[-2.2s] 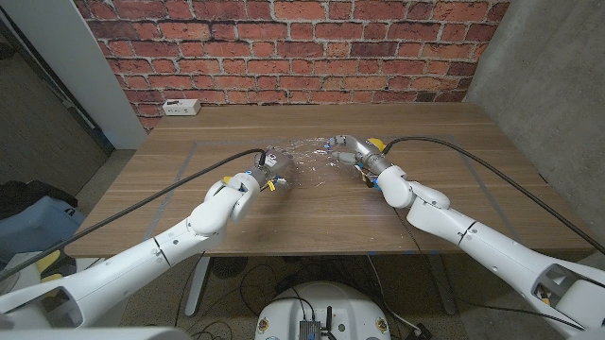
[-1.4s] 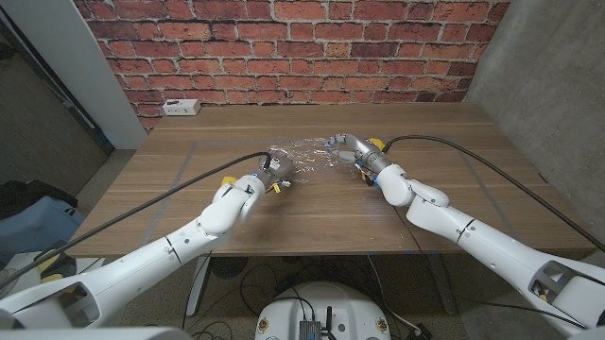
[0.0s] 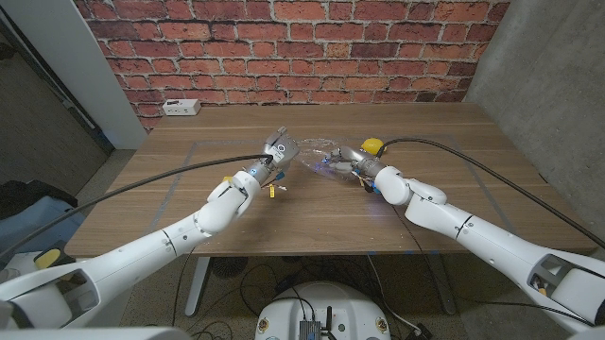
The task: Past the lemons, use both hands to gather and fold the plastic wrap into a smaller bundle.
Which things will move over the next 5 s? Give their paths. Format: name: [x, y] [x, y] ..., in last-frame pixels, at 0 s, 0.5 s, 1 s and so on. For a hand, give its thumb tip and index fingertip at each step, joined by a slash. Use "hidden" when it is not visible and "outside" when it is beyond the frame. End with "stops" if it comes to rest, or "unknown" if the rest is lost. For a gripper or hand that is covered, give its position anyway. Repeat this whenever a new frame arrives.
clear plastic wrap: [320, 158] [324, 159] [328, 158] [331, 157] [333, 157] [336, 157] [339, 157] [341, 158] stops
left robot hand: [298, 152]/[295, 144] [302, 145]/[299, 138] [308, 142]/[306, 134] [315, 142]/[315, 134] [322, 145]/[324, 138] [329, 146]/[333, 140] [335, 147]/[339, 141] [340, 148]/[344, 144] [343, 149]/[347, 145] [347, 150]/[352, 144] [347, 154]/[352, 148]
right robot hand: [330, 164]/[324, 161] [329, 168]/[320, 165] [330, 168]/[322, 163] [331, 168]/[323, 162] [332, 167]/[323, 162] [333, 168]/[325, 163] [337, 168]/[329, 163] [340, 167]/[333, 163] [349, 157]/[342, 153] [358, 154]/[354, 144] [376, 148]/[374, 137]

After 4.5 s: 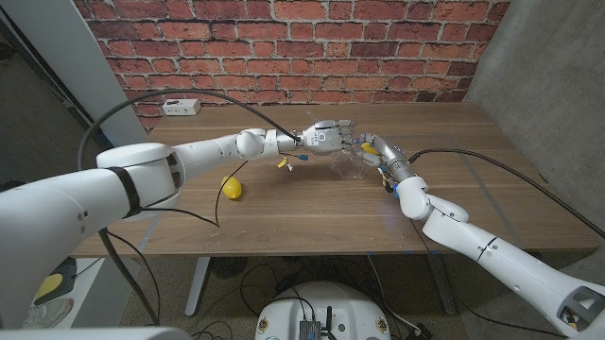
clear plastic wrap: [346, 157] [345, 156] [344, 156] [344, 155] [345, 155] [347, 154] [349, 154] [350, 156] [353, 156] [357, 157] [363, 157]
left robot hand: [347, 150]/[352, 144] [347, 154]/[352, 148] [348, 157]/[352, 152] [350, 159]/[355, 154] [353, 161]/[358, 156] [358, 165]/[363, 159] [359, 170]/[364, 163] [361, 174]/[367, 166] [363, 176]/[379, 161] [367, 177]/[389, 158] [373, 176]/[397, 157]
right robot hand: [358, 154]/[354, 144] [376, 148]/[374, 137] [394, 142]/[395, 130] [403, 139]/[406, 127] [406, 139]/[410, 127] [407, 139]/[411, 127] [406, 139]/[411, 128] [405, 141]/[410, 130] [404, 141]/[408, 131] [406, 140]/[410, 130] [413, 137]/[418, 125]

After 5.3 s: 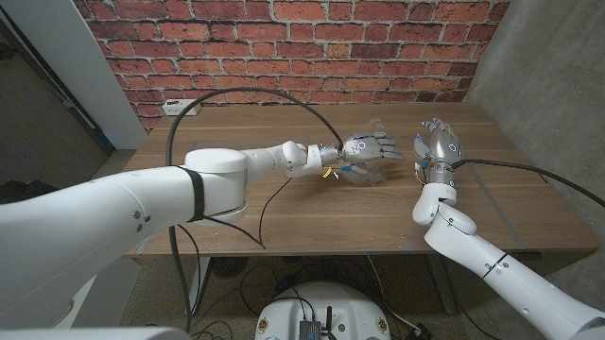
clear plastic wrap: [367, 158] [373, 160] [373, 161] [374, 164] [374, 168] [373, 170] [371, 169] stops
left robot hand: [377, 176]/[402, 157] [391, 178]/[409, 164] [387, 179]/[406, 167] [383, 183]/[402, 171] [379, 187]/[398, 176] [376, 170]/[400, 162] [384, 156]/[396, 145] [380, 158]/[390, 147] [374, 164]/[382, 153] [369, 170]/[377, 161] [367, 173]/[374, 167]
right robot hand: [418, 135]/[423, 123] [423, 133]/[431, 120] [426, 127]/[435, 117] [423, 128]/[428, 119] [421, 129]/[422, 121] [416, 130]/[415, 123] [417, 116]/[421, 109] [415, 115]/[419, 107] stops

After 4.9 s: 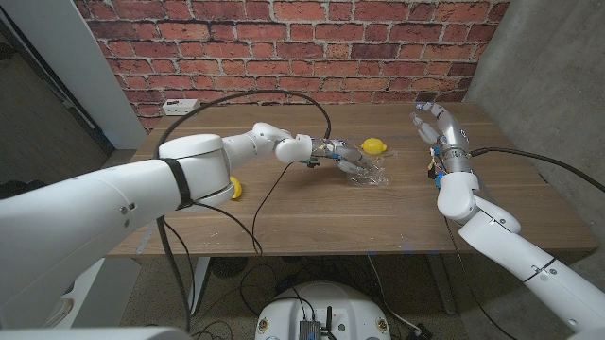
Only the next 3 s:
left robot hand: [367, 173]/[374, 167] [366, 173]/[373, 167] [367, 168]/[375, 161] [370, 153]/[378, 143] [365, 138]/[369, 126] [350, 122]/[352, 111] [337, 110]/[338, 100]

